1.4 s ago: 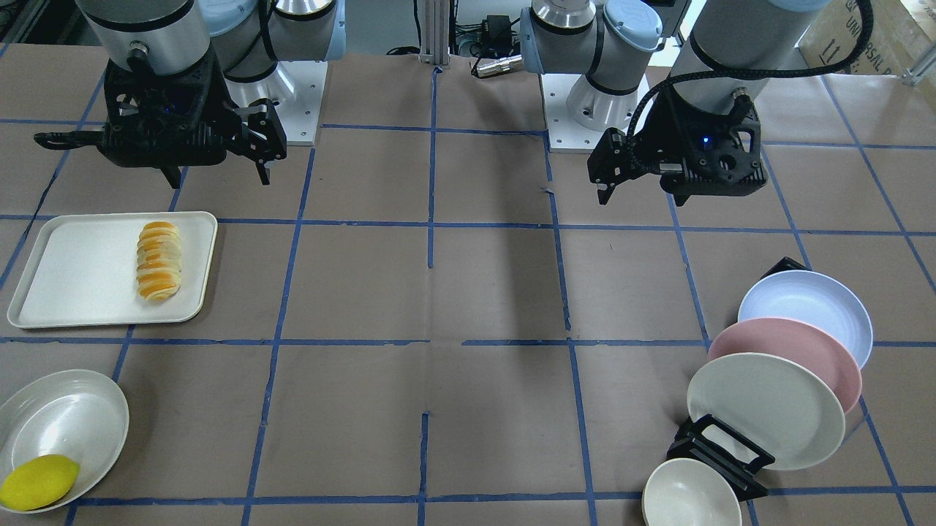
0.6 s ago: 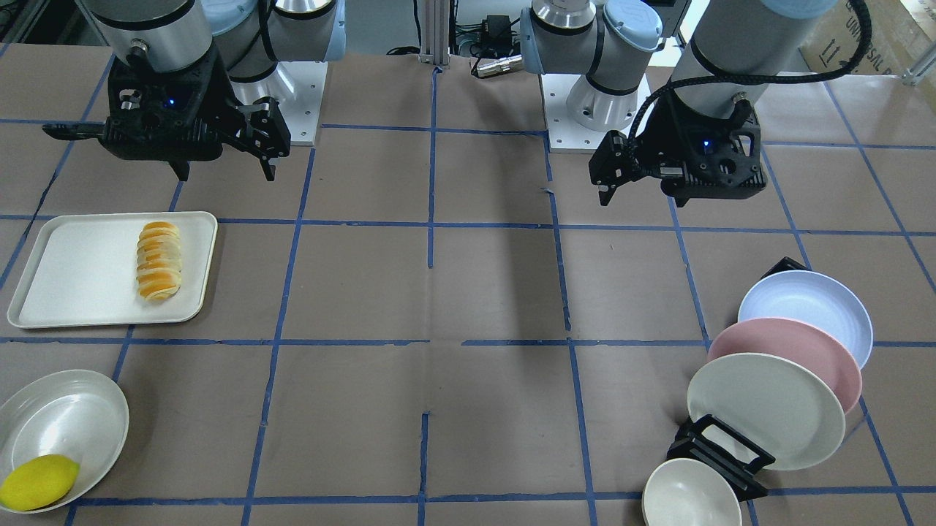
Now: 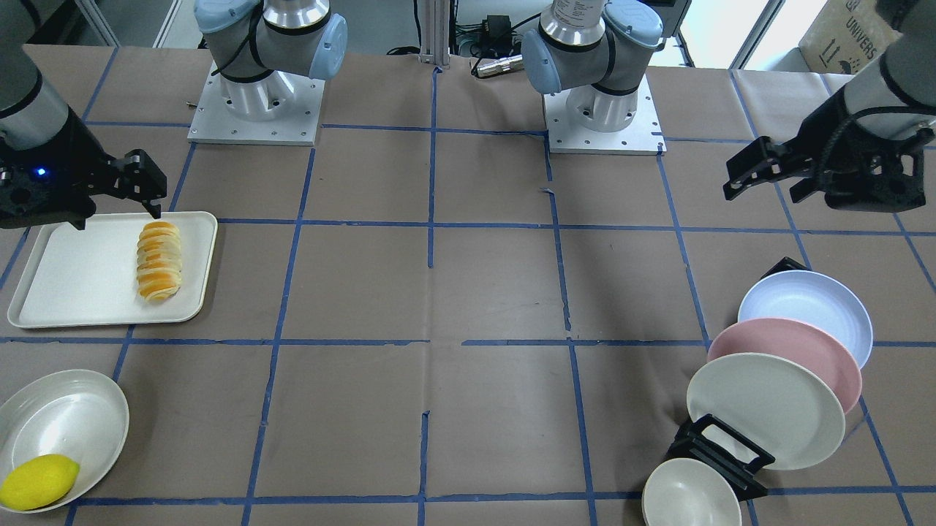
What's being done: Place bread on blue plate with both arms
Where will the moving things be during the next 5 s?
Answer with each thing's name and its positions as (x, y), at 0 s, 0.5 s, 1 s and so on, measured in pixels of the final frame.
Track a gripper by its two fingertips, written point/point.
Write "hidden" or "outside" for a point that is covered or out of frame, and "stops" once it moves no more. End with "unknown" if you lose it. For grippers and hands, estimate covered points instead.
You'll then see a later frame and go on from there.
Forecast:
striped bread roll: (158, 260) (158, 260) (158, 260) (158, 260) (158, 260) (155, 262) (129, 235) (106, 207) (157, 179) (212, 149) (235, 145)
blue plate: (804, 321) (804, 321) (804, 321) (804, 321) (804, 321) (804, 321) (804, 321) (804, 320) (808, 285) (812, 248) (737, 237)
robot's left gripper: (788, 198)/(727, 195) (858, 203)/(809, 194) (905, 242)/(860, 227) (918, 309)/(876, 293) (890, 347)/(851, 330) (876, 354)/(841, 338) (857, 347)/(844, 341) (858, 343)/(855, 342) (878, 311)/(875, 310) (868, 244)/(864, 242) (754, 212)/(750, 210)
robot's right gripper: (158, 213)/(87, 222) (158, 225)/(99, 235) (175, 240)/(122, 248) (178, 254)/(130, 261) (182, 258)/(135, 265) (170, 265)/(156, 267) (136, 251)/(128, 252) (100, 176)/(92, 177) (147, 130)/(138, 130) (249, 140)/(239, 140) (265, 153)/(256, 153)

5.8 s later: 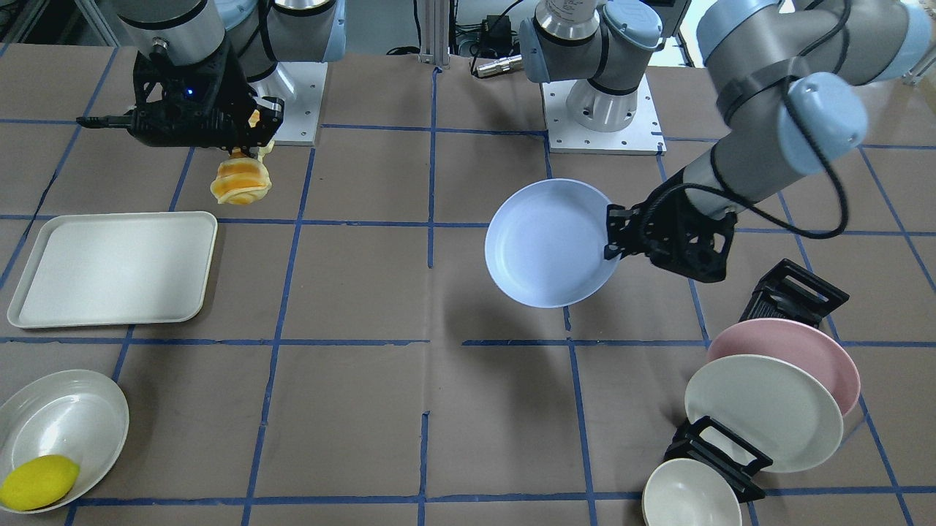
striped bread roll: (246, 159) (238, 161) (231, 165) (295, 223) (359, 281) (422, 339) (426, 347) (422, 349) stops
blue plate: (553, 243) (493, 287) (434, 330) (433, 336) (432, 343) stops
robot's left gripper: (573, 272)/(569, 271) (505, 320)/(502, 319) (483, 349)/(479, 347) (509, 362)/(479, 352) (608, 320)/(548, 312) (684, 240)/(611, 237) (690, 218)/(614, 214) (688, 216)/(613, 211) (687, 214)/(612, 209) (682, 209)/(610, 204) (676, 205)/(605, 201)
robot's right gripper: (245, 165)/(237, 165) (238, 167)/(230, 166) (239, 169)/(230, 169) (252, 218)/(243, 217) (348, 292)/(341, 292) (428, 335)/(421, 335) (437, 344)/(430, 344) (433, 345)/(425, 345) (452, 343)/(407, 344) (456, 353)/(396, 354) (381, 397)/(307, 390)

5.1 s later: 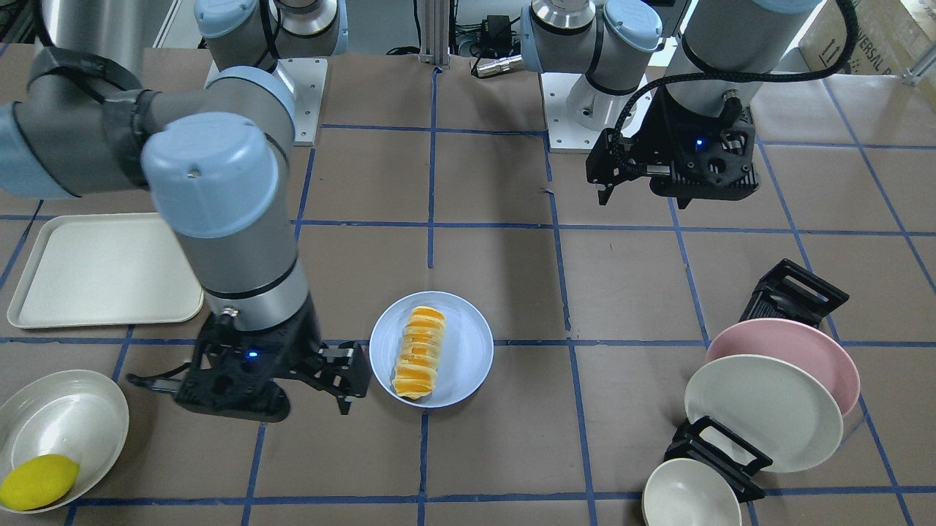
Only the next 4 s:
robot's right gripper: (355, 402)/(279, 394) (262, 345)/(185, 334) (270, 275)/(197, 273) (258, 223)/(191, 222) (242, 196)/(169, 194) (234, 197)/(159, 195) (219, 199)/(142, 194) stops

